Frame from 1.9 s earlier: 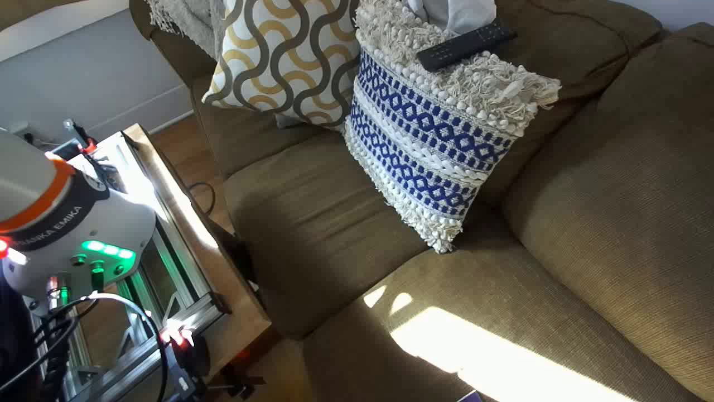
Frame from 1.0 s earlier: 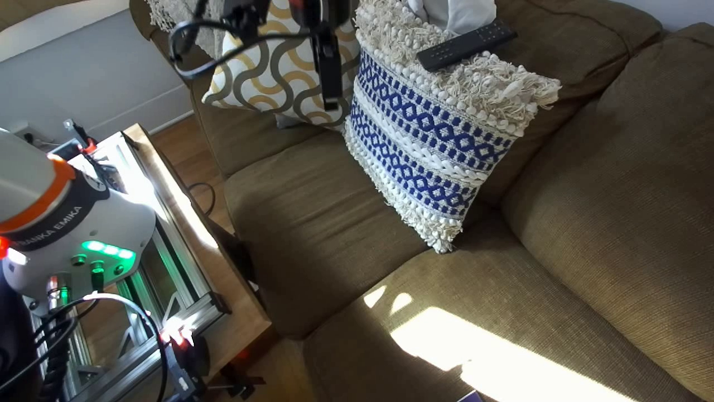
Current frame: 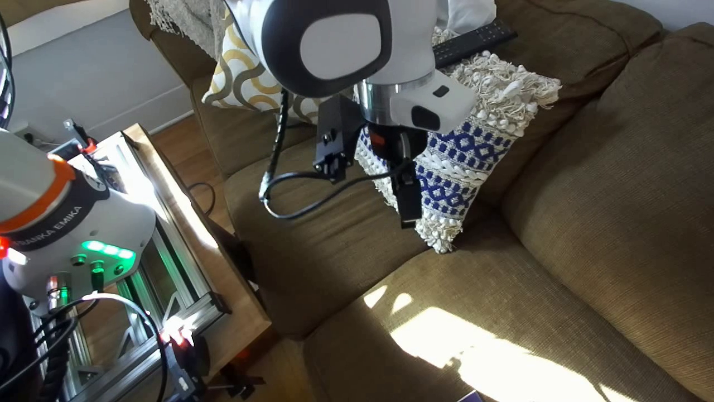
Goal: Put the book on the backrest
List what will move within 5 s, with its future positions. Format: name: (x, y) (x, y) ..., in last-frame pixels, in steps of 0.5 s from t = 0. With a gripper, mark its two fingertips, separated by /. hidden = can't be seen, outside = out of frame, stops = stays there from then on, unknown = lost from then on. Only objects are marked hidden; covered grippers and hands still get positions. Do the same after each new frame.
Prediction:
gripper: (408, 225)/(398, 189) (412, 303)/(394, 266) (461, 374)/(438, 333) (470, 367)/(444, 330) outside/(432, 380) outside outside/(453, 400) outside/(444, 401) outside outside outside

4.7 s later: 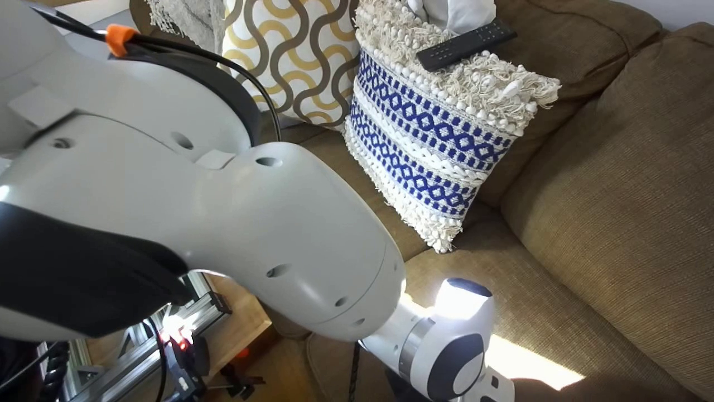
purple paperback book: hidden hidden hidden hidden hidden hidden hidden (505, 393) (582, 322) (599, 300) (616, 279)
gripper: outside outside outside outside outside outside outside outside (561, 324)/(557, 320) (548, 298)/(544, 295) (628, 264)/(622, 262)

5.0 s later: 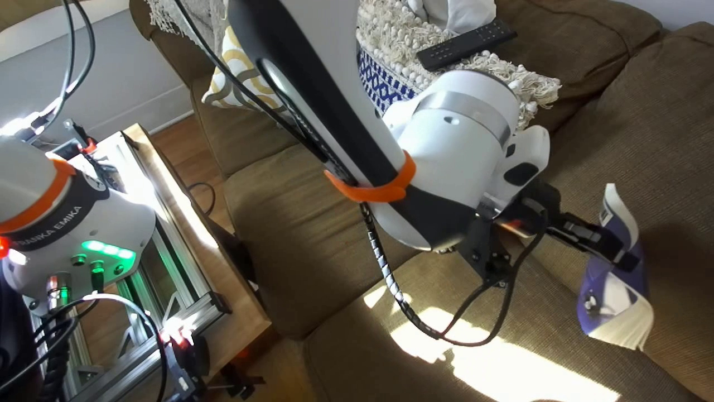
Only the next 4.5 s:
gripper: (628, 264)/(622, 262) outside outside outside outside outside outside outside outside outside

